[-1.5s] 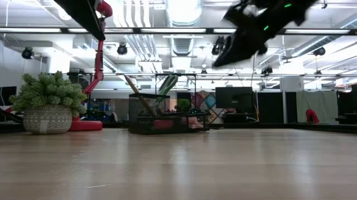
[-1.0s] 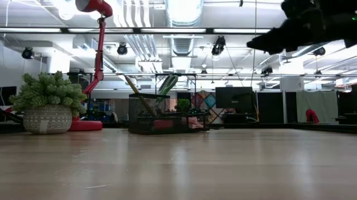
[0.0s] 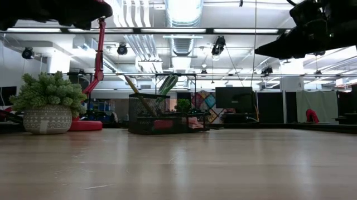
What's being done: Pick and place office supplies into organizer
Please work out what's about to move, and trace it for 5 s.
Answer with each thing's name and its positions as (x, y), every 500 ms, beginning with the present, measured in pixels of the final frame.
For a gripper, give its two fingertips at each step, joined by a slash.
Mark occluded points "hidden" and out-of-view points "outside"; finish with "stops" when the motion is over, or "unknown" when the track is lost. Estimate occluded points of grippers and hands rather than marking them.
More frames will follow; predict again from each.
robot's left gripper: (111, 6)/(111, 6) (101, 24)/(101, 24) (85, 29)/(85, 29) (84, 38)/(84, 38) (86, 39)/(86, 39) stops
robot's right gripper: (257, 51)/(254, 52) (257, 52)/(254, 53) (257, 52)/(254, 52) (251, 72)/(247, 68) (213, 90)/(212, 86) (196, 117)/(196, 111) (195, 119)/(195, 113) (194, 120)/(194, 115) (193, 118)/(193, 115) (194, 121)/(194, 119) (191, 115)/(191, 113)

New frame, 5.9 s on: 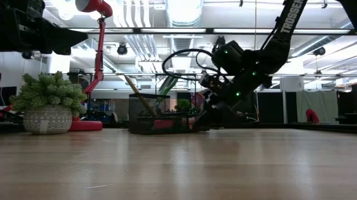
robot's left gripper: (87, 41)/(87, 41) (87, 41)/(87, 41) (87, 41)/(87, 41) (87, 41)/(87, 41) (87, 42)/(87, 42) (87, 42)/(87, 42) (81, 35)/(81, 35) (93, 57)/(93, 57) (88, 55)/(88, 55) (89, 60)/(89, 60) (89, 60)/(89, 60)
robot's right gripper: (193, 127)/(193, 127) (191, 121)/(191, 121) (199, 88)/(199, 88) (252, 62)/(252, 62) (272, 59)/(272, 59) (277, 56)/(277, 56) (276, 60)/(276, 60) stops

